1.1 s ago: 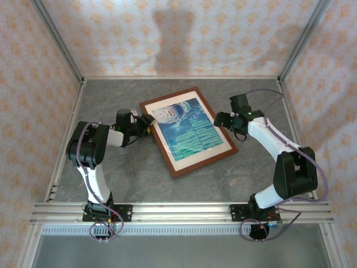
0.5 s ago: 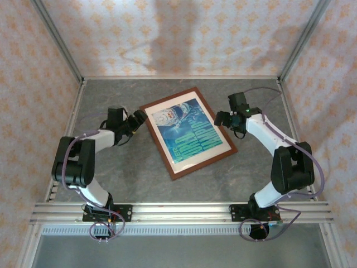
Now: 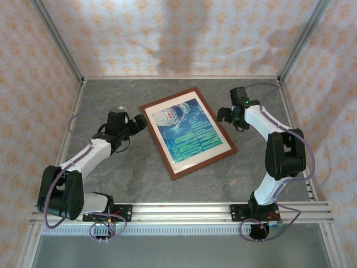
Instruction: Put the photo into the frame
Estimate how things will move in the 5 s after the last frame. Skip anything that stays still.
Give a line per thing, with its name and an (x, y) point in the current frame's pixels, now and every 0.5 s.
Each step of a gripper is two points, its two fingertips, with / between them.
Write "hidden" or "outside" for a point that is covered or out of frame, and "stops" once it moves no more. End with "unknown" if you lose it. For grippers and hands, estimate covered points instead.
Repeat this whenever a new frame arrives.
wooden picture frame with photo: (186, 131) (186, 131) (186, 131) (185, 135) (186, 134) (188, 124) (189, 123) (190, 121) (190, 121) (187, 123) (186, 127)
robot's left gripper: (130, 129)/(144, 120) (144, 138)/(159, 133) (149, 136)/(163, 131) (150, 135)/(164, 130) (151, 132)/(166, 128) (146, 100)/(161, 97) (131, 121)/(146, 115) (142, 142)/(157, 137) (147, 148)/(162, 142) (151, 147)/(165, 141) (149, 145)/(162, 138)
robot's right gripper: (221, 119)/(240, 124) (218, 127)/(235, 132) (217, 135)/(234, 140) (214, 148)/(229, 153) (205, 168)/(220, 170) (178, 155)/(193, 157) (195, 112)/(212, 114) (218, 94)/(235, 98) (219, 98)/(235, 101) (219, 104)/(234, 107) (226, 123)/(240, 127)

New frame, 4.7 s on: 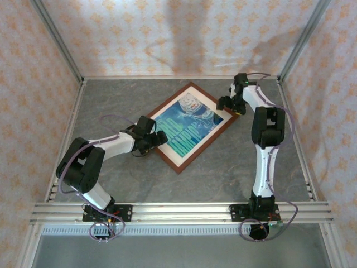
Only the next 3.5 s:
wooden picture frame with photo: (186, 125) (187, 129) (188, 133) stops
robot's left gripper: (150, 146)/(164, 139) (148, 144)/(161, 136) (143, 122)/(157, 116) (113, 120)/(133, 114) (96, 131)/(116, 125) (102, 128)/(122, 124) (108, 124)/(127, 123) (108, 124)/(127, 123)
robot's right gripper: (219, 110)/(234, 113) (228, 134)/(243, 139) (222, 149)/(238, 155) (244, 122)/(265, 128) (250, 127)/(269, 132) (247, 127)/(266, 131) (244, 126)/(263, 132) (244, 123)/(262, 129)

